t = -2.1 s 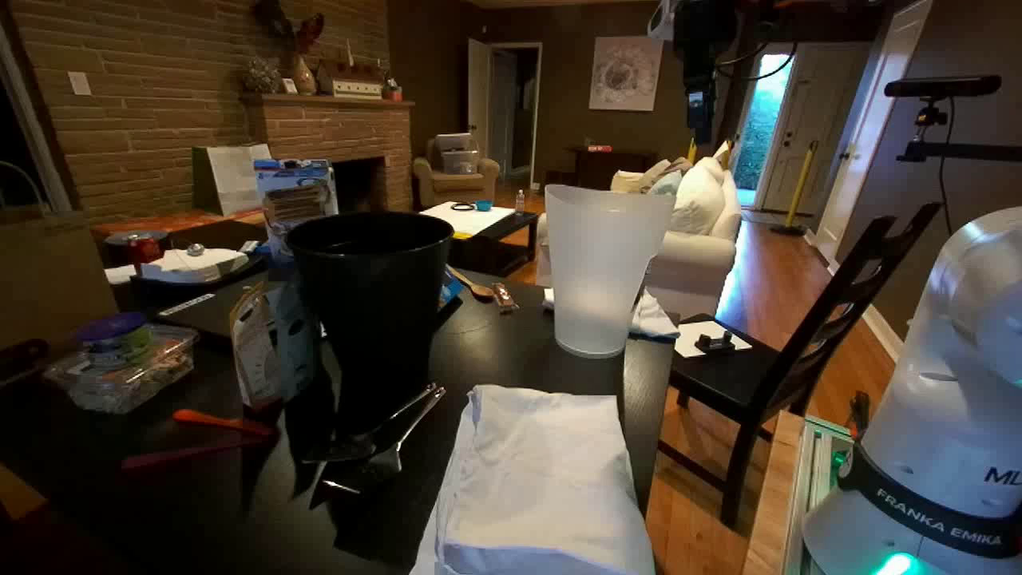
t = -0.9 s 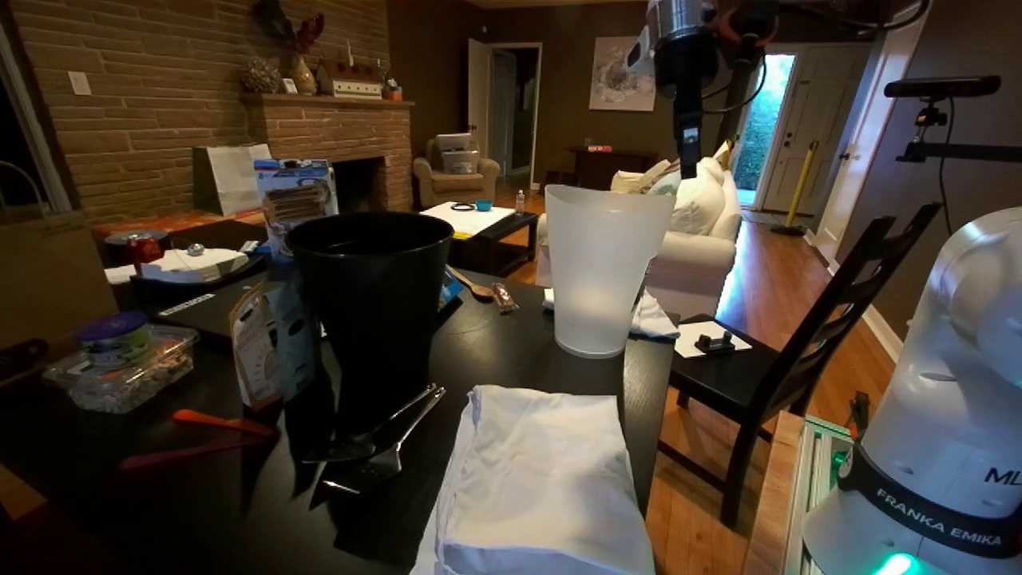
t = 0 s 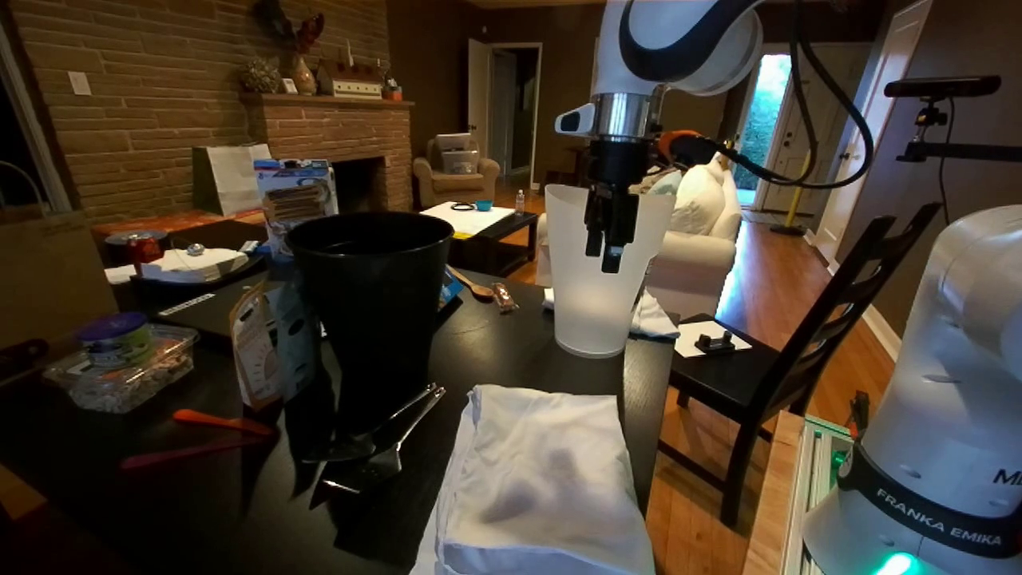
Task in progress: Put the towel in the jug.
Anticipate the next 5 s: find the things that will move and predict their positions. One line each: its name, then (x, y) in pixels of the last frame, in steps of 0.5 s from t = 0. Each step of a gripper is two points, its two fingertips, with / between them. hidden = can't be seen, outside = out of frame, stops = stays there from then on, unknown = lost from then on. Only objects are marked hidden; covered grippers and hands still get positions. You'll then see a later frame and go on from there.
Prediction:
white towel: (537, 489) (537, 489) (537, 489) (537, 489) (537, 489) (537, 489) (537, 489) (537, 489) (536, 487) (535, 484) (531, 458)
gripper: (594, 255)/(610, 271) (590, 256)/(605, 271) (551, 294)/(569, 315) (540, 333)/(557, 360) (540, 340)/(557, 367) (530, 330)/(538, 357) (511, 347)/(517, 376) (510, 363)/(516, 390) (515, 391)/(518, 405) (514, 395)/(514, 396) (520, 352)/(520, 353)

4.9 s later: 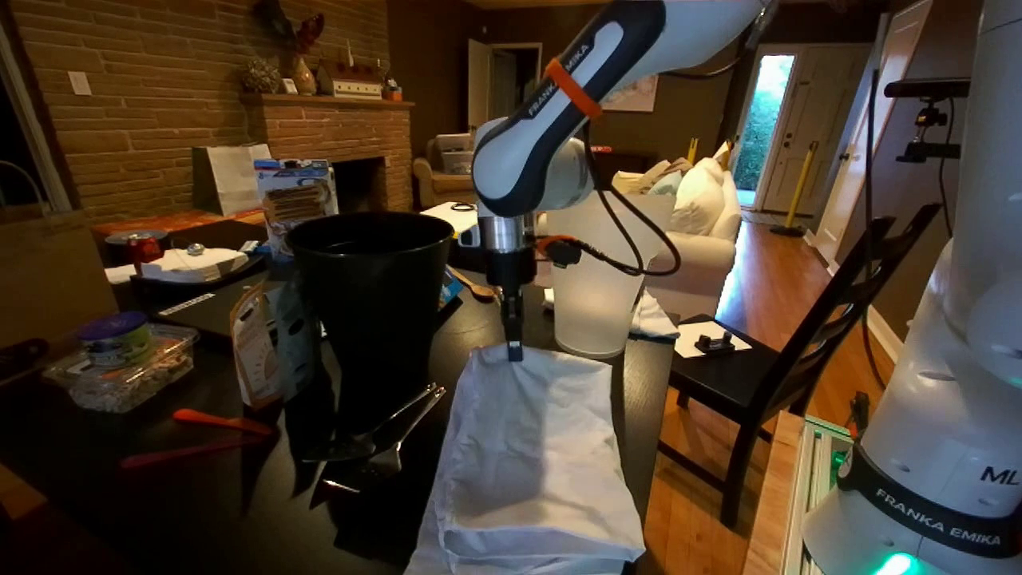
white towel: (530, 466) (539, 405) (548, 335) (550, 306) (559, 267) (586, 219) (594, 190) (597, 175) (590, 171) (585, 154) (589, 161)
gripper: (517, 360)/(517, 360) (540, 290)/(540, 290) (551, 216)/(551, 216) (551, 210)/(550, 210) (553, 153)/(552, 153) (584, 99)/(584, 99) (591, 80)/(591, 80) (593, 73)/(592, 73) (589, 72)/(588, 72) (586, 49)/(585, 49) (598, 51)/(597, 51)

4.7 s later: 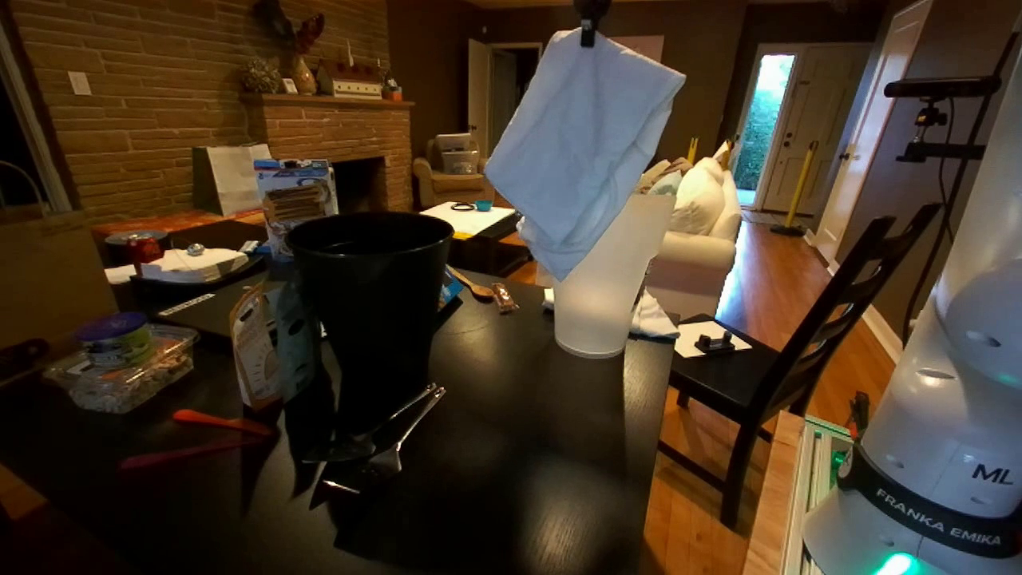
white towel: (584, 147) (592, 173) (598, 199) (599, 220) (596, 234) (593, 242) stops
gripper: (591, 45)/(590, 45) (602, 66)/(601, 66) (617, 104)/(617, 104) (619, 134)/(619, 134) (623, 162)/(623, 163) (624, 187)/(624, 187) (621, 205)/(620, 205) (619, 208)/(618, 208) (613, 234)/(613, 234) (610, 242)/(609, 243) (610, 251)/(610, 251)

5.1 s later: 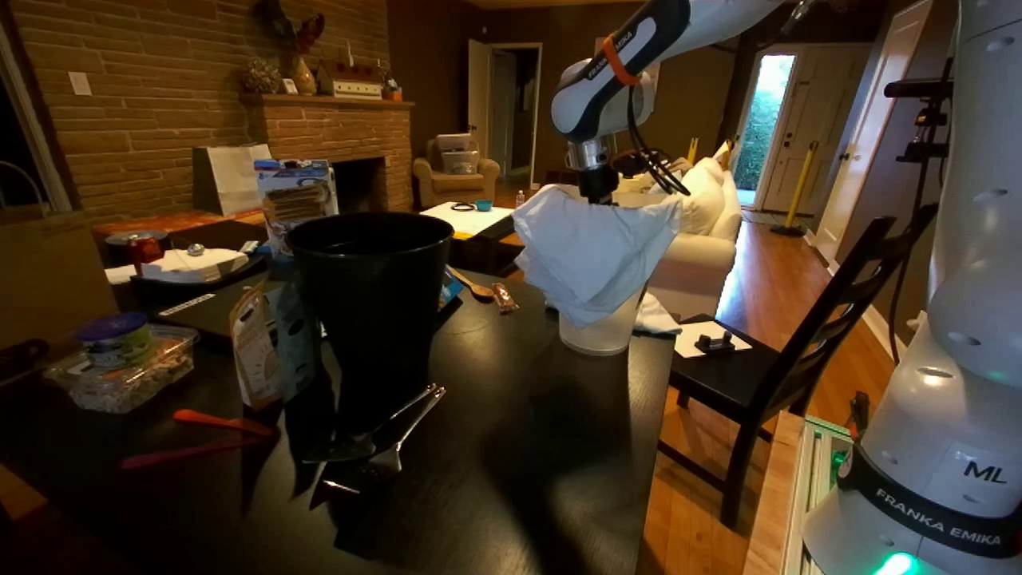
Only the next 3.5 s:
gripper: (611, 251)/(610, 252) (611, 255)/(611, 255) (610, 257)/(610, 257) (612, 249)/(604, 256) (611, 233)/(597, 246) (609, 220)/(595, 234) (608, 205)/(593, 219) (606, 183)/(590, 195)

